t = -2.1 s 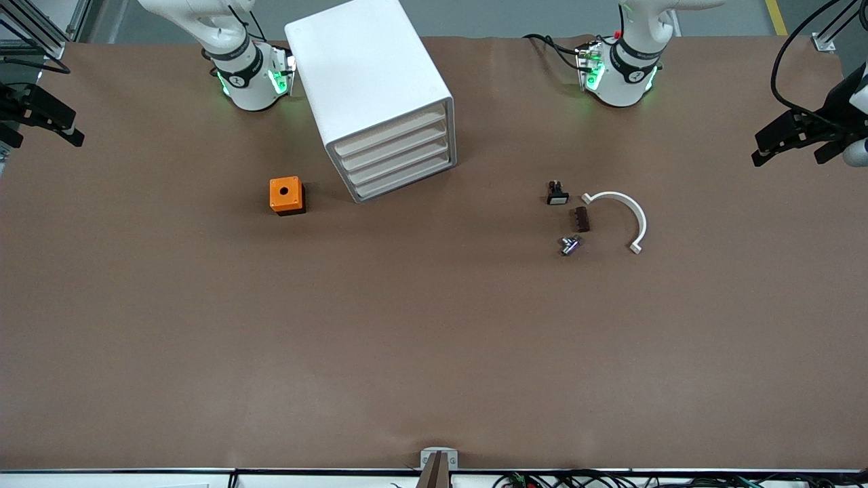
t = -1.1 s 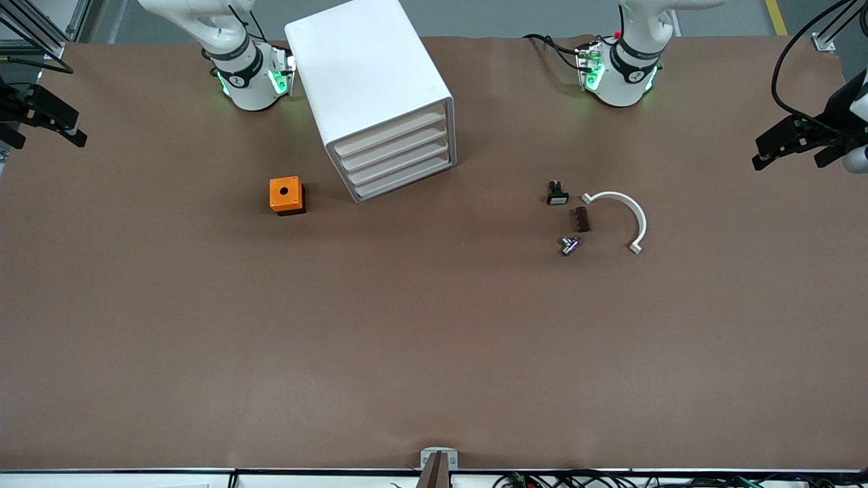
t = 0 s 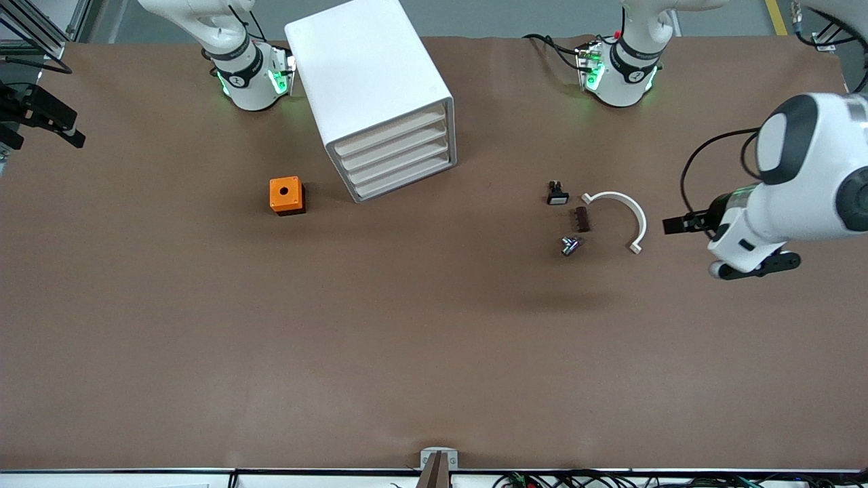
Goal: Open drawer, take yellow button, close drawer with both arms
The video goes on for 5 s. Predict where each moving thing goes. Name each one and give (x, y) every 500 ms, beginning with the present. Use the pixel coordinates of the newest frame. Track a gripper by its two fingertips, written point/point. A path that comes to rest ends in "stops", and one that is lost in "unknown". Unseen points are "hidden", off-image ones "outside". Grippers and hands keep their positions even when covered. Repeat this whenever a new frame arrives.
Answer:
robot's left gripper: (669, 226)/(714, 217) (630, 238)/(670, 218) (580, 241)/(608, 209) (553, 237)/(567, 198) (527, 237)/(531, 197) (491, 220)/(492, 183) (466, 207)/(466, 172) (457, 204)/(456, 172) (441, 195)/(441, 167) (420, 170)/(420, 153) (421, 146)/(420, 132)

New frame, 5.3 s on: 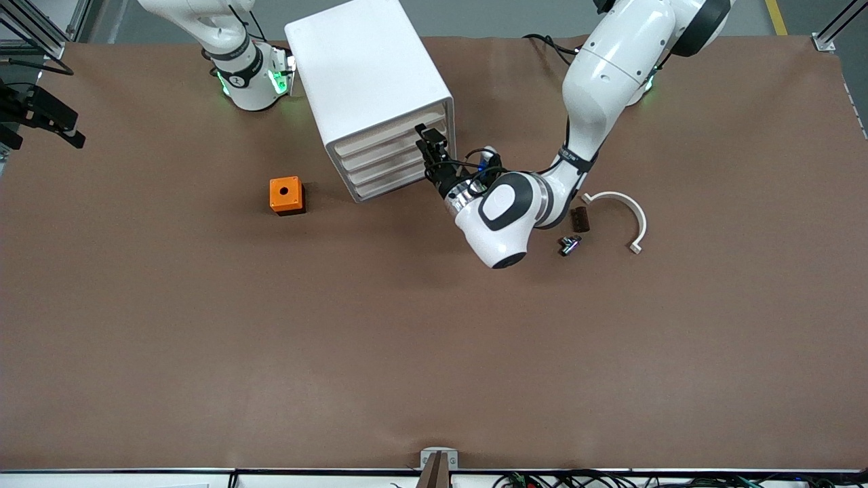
white top drawer: (368, 77) (368, 77) (368, 77) (369, 80) (383, 113) (389, 126) (393, 136) stops
yellow push button with dark body: hidden hidden hidden hidden (389, 132) (396, 145) (401, 156) stops
robot's left gripper: (418, 140)/(418, 126) (413, 123)/(412, 113) (413, 119)/(413, 112) (415, 119)/(414, 116) (430, 145)/(430, 142) (437, 158)/(437, 156) (446, 172)/(445, 168) (451, 180)/(451, 172) (467, 204)/(469, 176) (484, 225)/(499, 188) (499, 232)/(529, 201)
robot's right gripper: (23, 145)/(81, 143) (25, 145)/(84, 143) (25, 145)/(83, 144) (23, 145)/(82, 144) (23, 146)/(82, 144) (23, 146)/(81, 145) (23, 146)/(81, 145) (29, 152)/(87, 150) (50, 192)/(104, 192) (53, 209)/(105, 211) (88, 200)/(132, 211)

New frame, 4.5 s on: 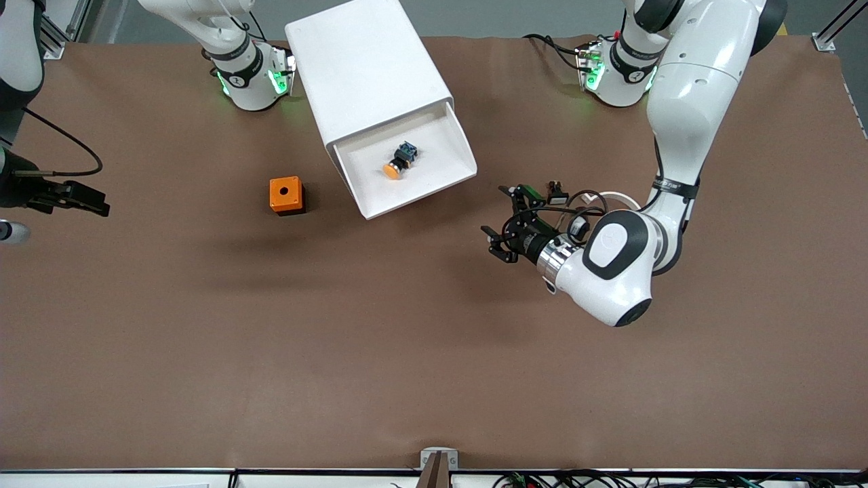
robot's left gripper: (484, 225)/(499, 188) (500, 232)/(530, 202) (523, 244)/(557, 220) (537, 261)/(573, 240) (542, 280)/(581, 260) stops
robot's right gripper: (53, 208)/(105, 211) (89, 199)/(133, 211) (132, 190)/(174, 207) (208, 177)/(252, 194) (272, 167)/(315, 186) (314, 158)/(354, 179) (357, 150)/(396, 168) (381, 146)/(419, 162) (389, 150)/(426, 165) (390, 151)/(427, 167) (398, 158)/(420, 167)

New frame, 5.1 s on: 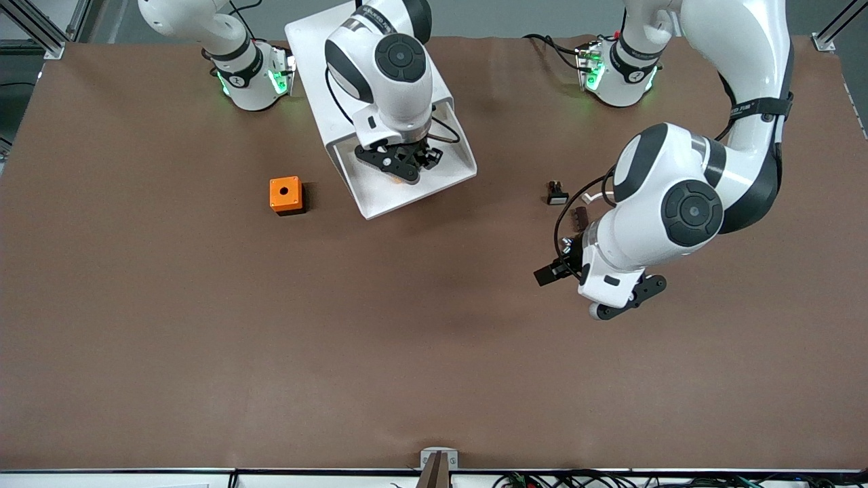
white top drawer: (393, 140) (393, 140) (393, 140) (393, 140) (393, 140) (393, 140) (391, 136) (387, 127) (380, 111) (371, 89) (368, 79)
yellow push button with dark body: (410, 164) (405, 169) (366, 184) (305, 197) (246, 209) (210, 222) (174, 240) (135, 251) (127, 257) (139, 262) (146, 263)
robot's left gripper: (542, 276)/(581, 257) (542, 276)/(581, 257) (526, 267)/(566, 250) (479, 238)/(520, 226) (439, 222)/(477, 208) (419, 213)/(458, 202) (409, 203)/(448, 194) (404, 196)/(443, 188) (392, 181)/(431, 174) (385, 167)/(423, 162) (381, 159)/(419, 153)
robot's right gripper: (401, 160)/(418, 167) (398, 166)/(415, 173) (364, 178)/(382, 187) (303, 191)/(322, 197) (244, 197)/(264, 201) (213, 209)/(234, 212) (173, 238)/(192, 239) (127, 247)/(145, 246) (132, 252)/(148, 251) (136, 259)/(152, 258) (141, 259)/(157, 258)

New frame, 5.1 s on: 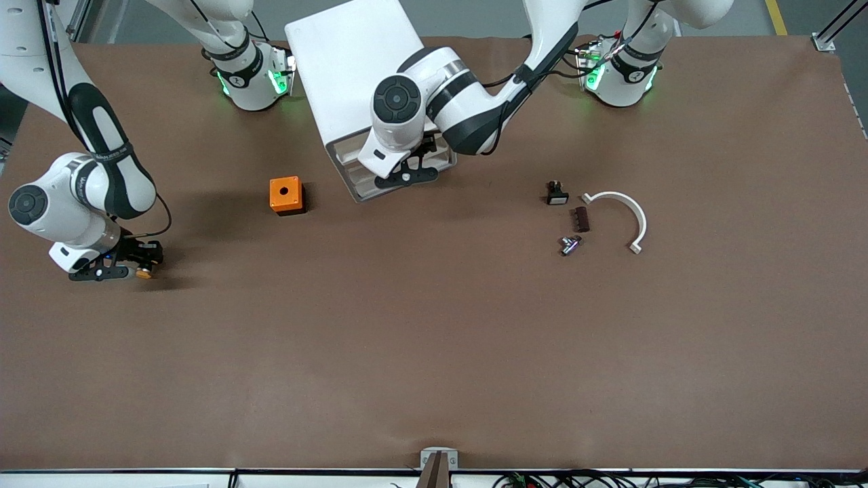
robot's left gripper: (381, 158)/(419, 153) (376, 152)/(414, 145) (378, 155)/(415, 148) (405, 198)/(443, 186) (457, 241)/(495, 223) (515, 251)/(551, 226) (565, 259)/(598, 230) (587, 250)/(626, 229) (654, 232)/(700, 227) (707, 204)/(759, 203) (725, 192)/(777, 191)
robot's right gripper: (141, 260)/(157, 258) (138, 265)/(158, 263) (117, 264)/(153, 259) (112, 252)/(151, 251) (103, 207)/(148, 207) (100, 201)/(149, 201) (69, 191)/(122, 192) (51, 178)/(104, 180) (38, 151)/(94, 152) (47, 146)/(103, 147) (41, 138)/(96, 141)

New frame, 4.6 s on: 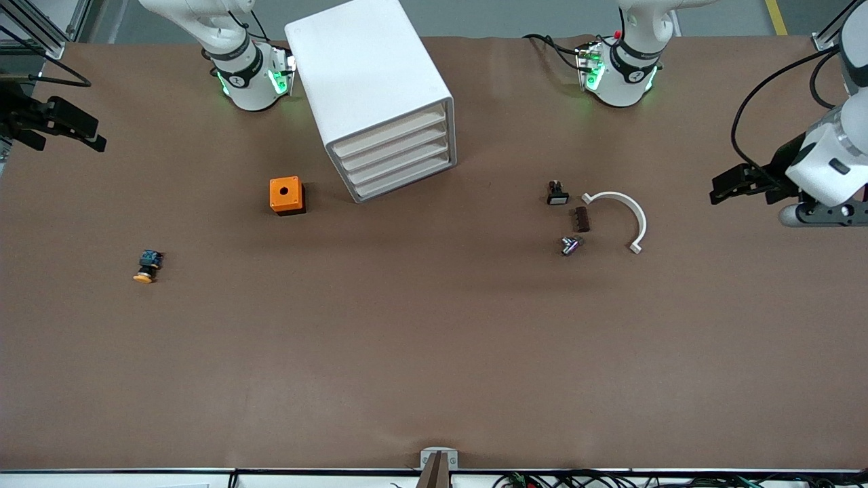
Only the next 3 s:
robot's left gripper: (714, 200)/(765, 199) (723, 192)/(775, 191) (723, 191)/(775, 190) (735, 186)/(789, 184) (756, 155)/(814, 154) stops

